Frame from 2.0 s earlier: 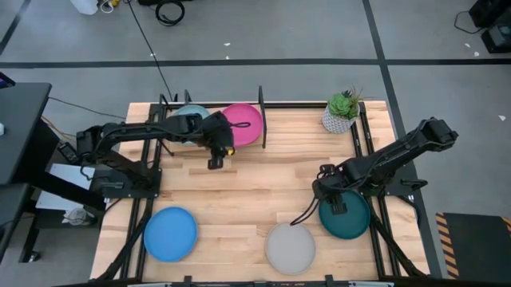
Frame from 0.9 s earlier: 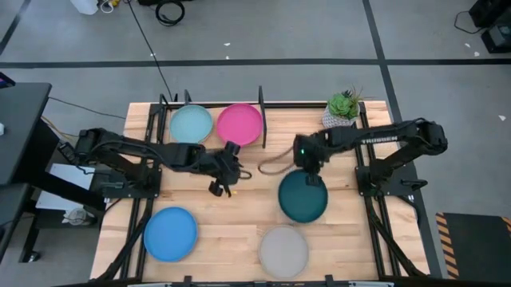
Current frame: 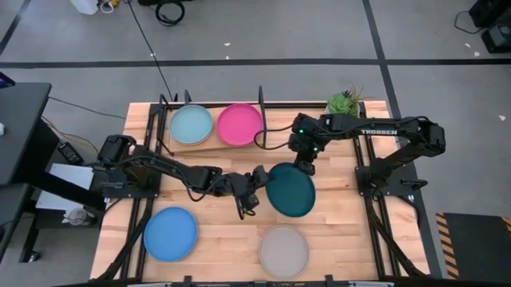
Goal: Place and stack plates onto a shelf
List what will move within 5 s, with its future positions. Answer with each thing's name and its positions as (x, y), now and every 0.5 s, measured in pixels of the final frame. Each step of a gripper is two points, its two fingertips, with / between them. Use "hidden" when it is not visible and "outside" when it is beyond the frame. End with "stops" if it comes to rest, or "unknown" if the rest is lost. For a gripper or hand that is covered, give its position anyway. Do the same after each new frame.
dark teal plate: (290, 190) (290, 188) (282, 183) (245, 155) (236, 126) (239, 119) (239, 122) (240, 124) (240, 125) (239, 121) (239, 119)
robot's left gripper: (276, 178)/(270, 182) (273, 183)/(271, 184) (264, 184)/(262, 185) (226, 163)/(225, 165) (226, 135)/(226, 137) (229, 129)/(229, 133) (231, 133)/(230, 143) (231, 143)/(230, 153) (240, 143)/(240, 150) (239, 134)/(240, 141) (239, 120)/(241, 127)
robot's right gripper: (294, 168)/(294, 168) (291, 169)/(291, 168) (290, 154)/(291, 148) (297, 144)/(298, 137) (296, 151)/(297, 143) (294, 155)/(295, 148) (293, 160)/(293, 152) (287, 180)/(287, 173) (287, 192)/(286, 184) stops

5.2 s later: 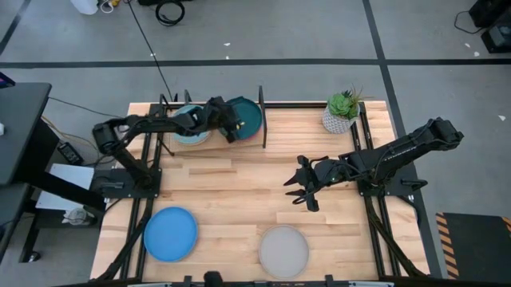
light grey plate: (284, 251) (284, 251) (284, 251) (284, 251) (284, 251) (284, 251) (284, 251) (284, 251) (287, 245) (282, 231) (275, 227)
robot's left gripper: (239, 115)/(241, 121) (248, 108)/(251, 114) (242, 119)/(245, 124) (255, 116)/(257, 122) (256, 112)/(257, 119) (243, 172)/(241, 179) (239, 197)/(237, 205) (235, 209)/(234, 217) (236, 217)/(234, 225) (253, 216)/(247, 225) (263, 221)/(259, 226)
robot's right gripper: (285, 194)/(284, 186) (285, 194)/(284, 186) (285, 194)/(284, 186) (286, 195)/(284, 187) (287, 195)/(285, 187) (292, 198)/(290, 191) (291, 223)/(290, 216) (290, 232)/(290, 225) (291, 221)/(291, 220) (281, 208)/(281, 208) (273, 204)/(273, 203)

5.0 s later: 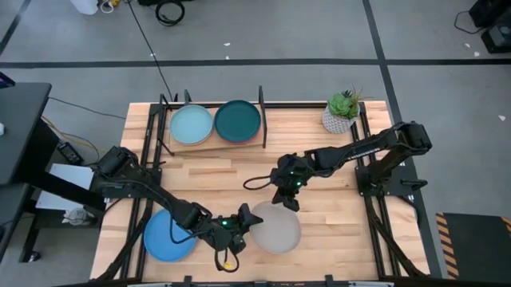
light grey plate: (275, 227) (255, 198) (235, 169) (214, 142) (193, 124) stops
robot's left gripper: (263, 221)/(259, 226) (258, 226)/(257, 227) (233, 202)/(232, 204) (207, 148)/(207, 150) (190, 133)/(191, 135) (188, 135)/(190, 142) (197, 150)/(201, 158) (196, 134)/(200, 140) (194, 134)/(196, 140) (195, 194)/(195, 202) (191, 213)/(189, 221)
robot's right gripper: (273, 204)/(273, 203) (273, 205)/(273, 203) (286, 181)/(286, 176) (290, 195)/(289, 189) (292, 202)/(291, 196) (292, 201)/(290, 194) (289, 203)/(287, 196) (287, 203)/(285, 196) (287, 205)/(285, 198) stops

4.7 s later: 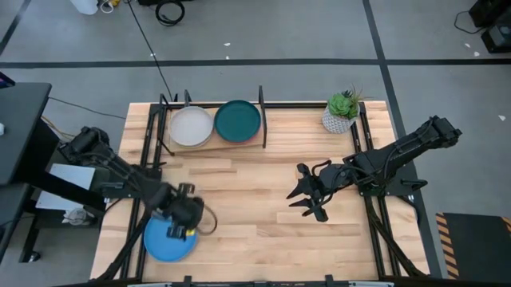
blue plate: (171, 234) (171, 234) (180, 239) (217, 197) (231, 146) (234, 126) stops
robot's left gripper: (191, 210)/(189, 218) (193, 210)/(190, 217) (192, 213)/(192, 214) (211, 178)/(211, 178) (214, 130)/(214, 130) (217, 108)/(217, 108) (218, 104)/(222, 107) (230, 110)/(233, 117) (224, 146)/(224, 153) (218, 162)/(218, 169) (208, 162)/(208, 170)
robot's right gripper: (289, 206)/(287, 199) (289, 208)/(287, 201) (289, 208)/(287, 201) (289, 208)/(287, 201) (289, 206)/(287, 200) (288, 205)/(286, 198) (287, 203)/(285, 196) (284, 198)/(284, 193) (286, 195)/(285, 193) (302, 180)/(302, 180) (312, 167)/(312, 167)

